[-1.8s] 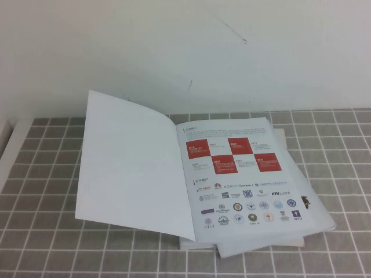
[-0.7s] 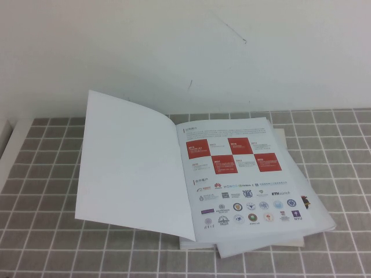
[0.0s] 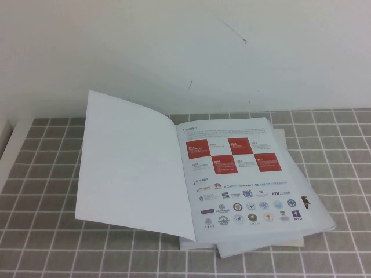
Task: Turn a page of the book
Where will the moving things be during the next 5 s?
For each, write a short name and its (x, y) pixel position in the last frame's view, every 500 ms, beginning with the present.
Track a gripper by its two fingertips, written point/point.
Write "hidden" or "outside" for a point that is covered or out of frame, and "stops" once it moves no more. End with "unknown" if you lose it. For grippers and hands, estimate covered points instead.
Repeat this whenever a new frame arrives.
open white book: (192, 175) (192, 175) (192, 175) (192, 175) (192, 175) (192, 175) (192, 175) (191, 180) (189, 184) stops
robot's left gripper: outside outside outside outside outside (31, 116)/(31, 116) (132, 126)/(132, 126) (166, 177)/(166, 177) (160, 202)/(160, 202) (161, 205)/(161, 205) (161, 205)/(161, 205)
robot's right gripper: outside outside outside outside outside outside (353, 177)/(356, 176) (313, 172)/(323, 170) (293, 164)/(303, 163) (286, 179)/(298, 178) (282, 174)/(294, 174)

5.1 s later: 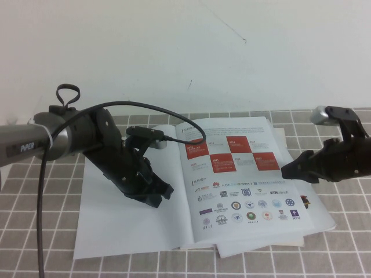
robot's left gripper: (161, 205)/(161, 205) (161, 206)/(161, 206) (161, 206)/(161, 206) (161, 206)/(161, 206) (161, 206)/(161, 206) (162, 206)/(162, 206) (162, 206)/(162, 206) (163, 206)/(163, 206) (164, 206)/(164, 206) (165, 205)/(165, 205) (177, 144)/(177, 144)
robot's right gripper: (282, 174)/(294, 174) (280, 185)/(291, 185) (280, 184)/(292, 184) (275, 178)/(287, 179) (260, 162)/(268, 164) (265, 171)/(275, 173) (253, 150)/(257, 153) (251, 115)/(254, 118) (242, 155)/(251, 154) (238, 159)/(246, 158) (234, 153)/(241, 152)

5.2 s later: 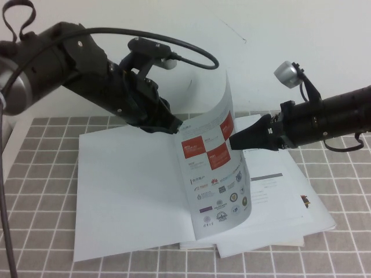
robot's left gripper: (176, 128)/(176, 128) (137, 83)/(137, 83) (255, 166)/(255, 166) (292, 190)/(292, 190) (290, 191)/(290, 191) (160, 191)/(160, 191) (272, 241)/(272, 241) (308, 240)/(309, 240) (280, 216)/(280, 216) (265, 203)/(265, 203) (261, 202)/(261, 202)
robot's right gripper: (231, 143)/(238, 143) (230, 139)/(237, 139) (229, 136)/(236, 136) (229, 136)/(236, 136) (229, 135)/(236, 136) (229, 135)/(236, 136) (229, 135)/(236, 136) (229, 135)/(236, 135) (229, 132)/(235, 133) (228, 131)/(234, 132) (250, 97)/(252, 100)

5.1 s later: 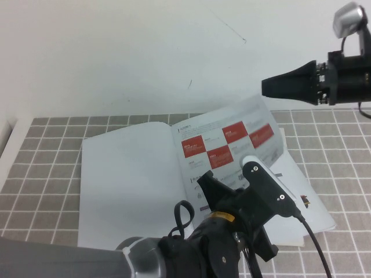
open white book: (189, 182) (177, 170) (177, 170) (180, 174) (189, 181) (197, 184) stops
robot's left gripper: (260, 201)/(260, 201) (258, 197)/(258, 197) (201, 156)/(201, 156) (170, 197)/(170, 197) (193, 212)/(193, 212) (195, 213)/(195, 213) (195, 213)/(195, 213) (195, 214)/(195, 214) (195, 213)/(195, 213) (195, 213)/(195, 213) (197, 200)/(197, 200)
robot's right gripper: (264, 87)/(266, 89) (306, 150)/(306, 149) (295, 175)/(295, 175) (290, 180)/(298, 179) (289, 187)/(298, 187) (292, 174)/(304, 173) (291, 186)/(302, 185) (278, 157)/(288, 156) (283, 168)/(293, 167) (272, 173)/(281, 173) (267, 160)/(274, 161)

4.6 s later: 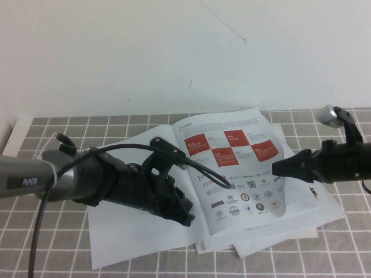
open white book: (197, 184) (195, 181) (194, 179) (193, 178) (193, 178) (193, 178) (193, 178) (193, 178) (193, 178) (192, 177) (185, 171)
robot's left gripper: (195, 211)/(195, 211) (199, 189)/(199, 189) (232, 133)/(232, 133) (294, 199)/(294, 200) (310, 220)/(310, 220) (307, 212)/(307, 212) (293, 192)/(293, 192) (268, 180)/(268, 180) (263, 180)/(263, 180) (264, 181)/(264, 181) (266, 181)/(266, 181)
robot's right gripper: (272, 171)/(280, 172) (267, 160)/(273, 161) (266, 160)/(272, 161) (265, 159)/(271, 160) (265, 158)/(271, 160) (265, 158)/(271, 160) (263, 153)/(267, 155) (261, 152)/(265, 154) (290, 165)/(291, 165) (277, 180)/(277, 180) (266, 168)/(266, 168)

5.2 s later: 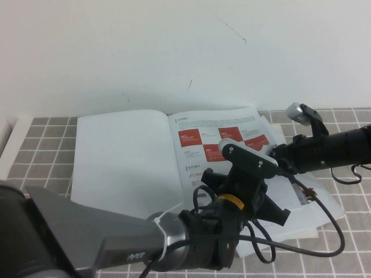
open white book: (182, 168) (181, 167) (180, 167) (182, 168) (183, 167) (181, 162) (180, 162) (181, 167) (183, 171) (194, 178) (196, 182)
robot's left gripper: (270, 183)/(270, 183) (291, 166)/(291, 166) (169, 150)/(169, 150) (143, 186)/(143, 186) (145, 187)/(145, 187) (136, 120)/(136, 120) (109, 62)/(109, 62) (137, 161)/(138, 161) (146, 176)/(146, 176) (158, 185)/(158, 185) (161, 188)/(161, 188)
robot's right gripper: (256, 168)/(256, 169) (253, 166)/(253, 166) (250, 166)/(250, 166) (237, 148)/(237, 148) (191, 148)/(191, 148) (173, 158)/(173, 158) (157, 189)/(157, 189) (158, 217)/(158, 217) (194, 173)/(194, 173) (234, 180)/(234, 180) (229, 189)/(229, 189)

